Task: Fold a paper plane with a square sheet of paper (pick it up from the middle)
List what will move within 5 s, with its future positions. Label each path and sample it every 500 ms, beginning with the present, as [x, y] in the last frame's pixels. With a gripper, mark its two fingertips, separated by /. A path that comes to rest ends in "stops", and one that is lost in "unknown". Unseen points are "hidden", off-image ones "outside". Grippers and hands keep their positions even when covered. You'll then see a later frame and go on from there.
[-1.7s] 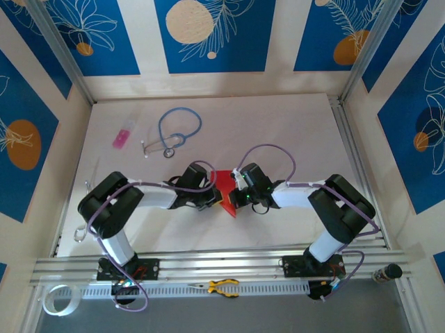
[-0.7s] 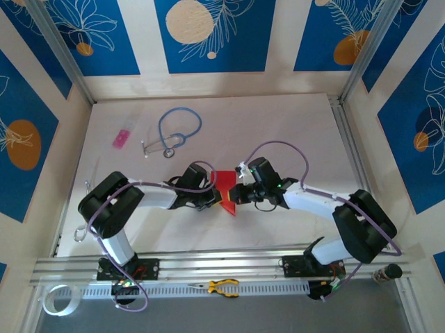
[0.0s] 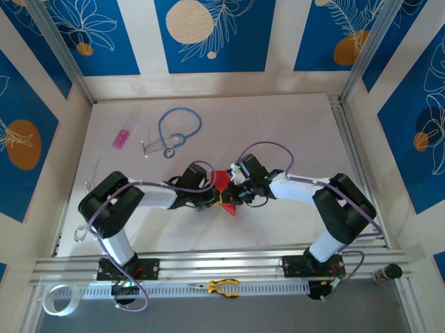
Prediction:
robot's left gripper: [221, 200]/[221, 200] [221, 200]/[221, 200] [221, 200]/[221, 199] [221, 199]/[221, 199] [221, 200]/[222, 199] [223, 197]/[223, 197] [223, 197]/[224, 197] [224, 197]/[224, 196] [225, 192]/[225, 192] [217, 188]/[218, 188] [209, 180]/[210, 180]
robot's right gripper: [222, 202]/[222, 202] [225, 205]/[226, 205] [225, 206]/[225, 206] [227, 210]/[227, 210] [233, 216]/[234, 216] [240, 210]/[240, 210] [235, 203]/[236, 203] stops

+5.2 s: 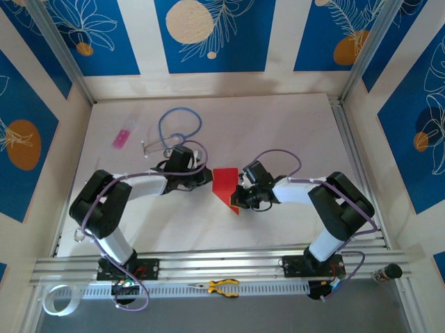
red folded paper: [227, 187] [228, 187] [229, 187] [229, 188] [242, 198] [241, 194] [240, 194] [240, 194] [239, 193] [237, 192] [232, 191]
robot's left gripper: [213, 178]/[213, 178] [220, 191]/[220, 191] [219, 192]/[220, 192] [219, 192]/[220, 192] [219, 192]/[219, 192] [233, 200]/[233, 200] [232, 202]/[232, 202] [231, 202]/[232, 202] [231, 201]/[231, 201] [228, 200]/[229, 199] [223, 197]/[228, 195]
robot's right gripper: [233, 203]/[233, 203] [234, 204]/[235, 204] [227, 197]/[227, 197] [225, 202]/[227, 203] [239, 212]/[240, 213] [236, 209]/[236, 209] [236, 208]/[236, 208] [243, 215]/[245, 215] [250, 220]/[251, 220] [251, 198]/[255, 199] [249, 191]/[256, 193]

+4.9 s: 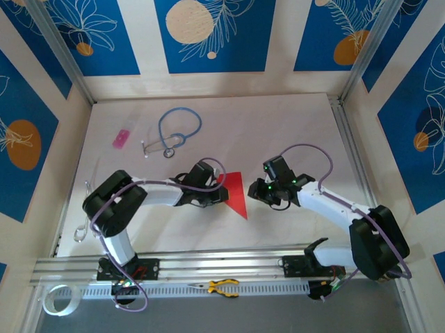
red folded paper: [232, 191] [232, 191] [232, 191] [232, 191] [232, 191] [231, 190] [231, 188] [232, 188] [233, 187] [227, 184] [223, 182]
robot's left gripper: [224, 198]/[227, 197] [218, 198]/[224, 197] [213, 192]/[221, 189] [212, 192]/[220, 188] [212, 192]/[218, 189] [212, 191]/[219, 187] [210, 191]/[218, 187] [215, 189]/[221, 184] [220, 184]/[221, 184] [215, 182]/[215, 182] [215, 179]/[215, 179]
robot's right gripper: [251, 194]/[258, 196] [247, 187]/[254, 189] [244, 189]/[251, 190] [241, 191]/[246, 192] [241, 193]/[244, 193] [238, 191]/[238, 191] [239, 188]/[239, 189] [239, 187]/[240, 187] [240, 187]/[240, 187] [242, 189]/[247, 188] [232, 202]/[237, 196]

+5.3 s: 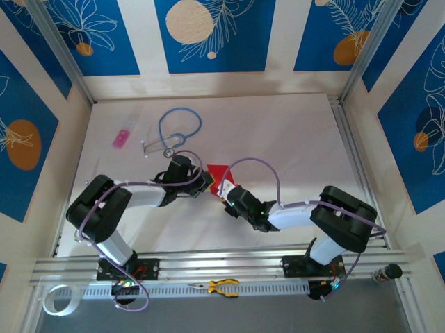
robot's left gripper: [214, 181]/[214, 181] [214, 180]/[214, 180] [212, 181]/[215, 178] [201, 176]/[208, 171] [202, 176]/[208, 171] [206, 177]/[211, 173] [210, 178]/[213, 176] [213, 182]/[215, 181] [215, 190]/[215, 190] stops

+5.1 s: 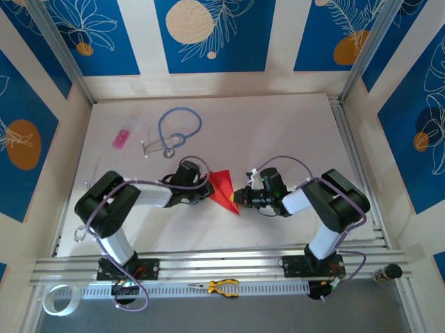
robot's left gripper: [213, 192]/[214, 191] [213, 191]/[214, 191] [213, 191]/[213, 191] [213, 191]/[213, 191] [214, 187]/[215, 187] [221, 186]/[222, 186] [223, 183]/[224, 183] [225, 183]/[225, 183] stops

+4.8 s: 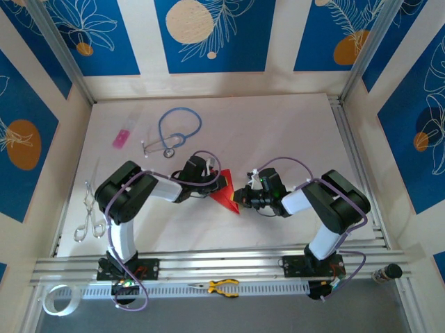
robot's right gripper: [232, 198]/[232, 198] [233, 198]/[234, 199] [234, 206]/[236, 207] [235, 208]/[236, 208] [238, 211]/[238, 212] [238, 213]/[239, 214] [239, 212]/[242, 213] [229, 198]/[229, 198] [228, 200]/[228, 200] [232, 206]/[232, 206] [237, 214]/[237, 215]

